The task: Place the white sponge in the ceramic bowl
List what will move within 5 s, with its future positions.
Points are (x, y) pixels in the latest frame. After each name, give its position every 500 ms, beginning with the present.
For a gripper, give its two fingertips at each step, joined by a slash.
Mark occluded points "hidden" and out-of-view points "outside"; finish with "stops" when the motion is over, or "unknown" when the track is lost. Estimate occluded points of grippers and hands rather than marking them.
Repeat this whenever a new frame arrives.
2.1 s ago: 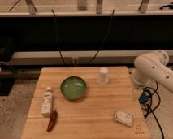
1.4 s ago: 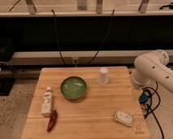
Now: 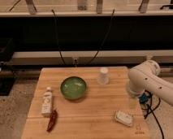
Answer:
white sponge: (124, 118) (124, 118) (124, 118) (124, 118) (124, 118) (124, 118) (124, 118) (123, 116) (123, 117) (121, 112) (117, 107)
robot's right gripper: (131, 109)/(125, 89) (130, 115)/(122, 95) (129, 120)/(120, 101) (129, 123)/(119, 104) (130, 125)/(120, 106) (130, 126)/(120, 107) (129, 126)/(121, 109) (126, 121)/(123, 115) (125, 117)/(124, 116) (123, 114)/(122, 112) (119, 108)/(118, 107)

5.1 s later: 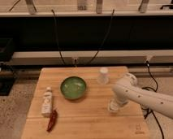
white sponge: (116, 106) (111, 102) (106, 97) (101, 93) (95, 91) (90, 89) (86, 87) (84, 87) (82, 87) (81, 87) (81, 87)
robot's right gripper: (118, 107)/(117, 106) (114, 104)/(113, 103) (111, 101)/(110, 100) (105, 96)/(104, 95) (97, 93)/(97, 92) (93, 90)/(92, 89) (90, 89)/(89, 88) (87, 88)/(87, 87) (86, 87)/(85, 87) stops

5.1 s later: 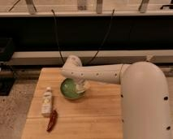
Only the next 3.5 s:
robot's right gripper: (85, 87)/(84, 87) (85, 88)/(84, 87) (85, 88)/(83, 87) (85, 88)/(83, 87) (85, 88)/(83, 87) (85, 89)/(82, 87) (85, 89)/(82, 87) (86, 90)/(81, 86)

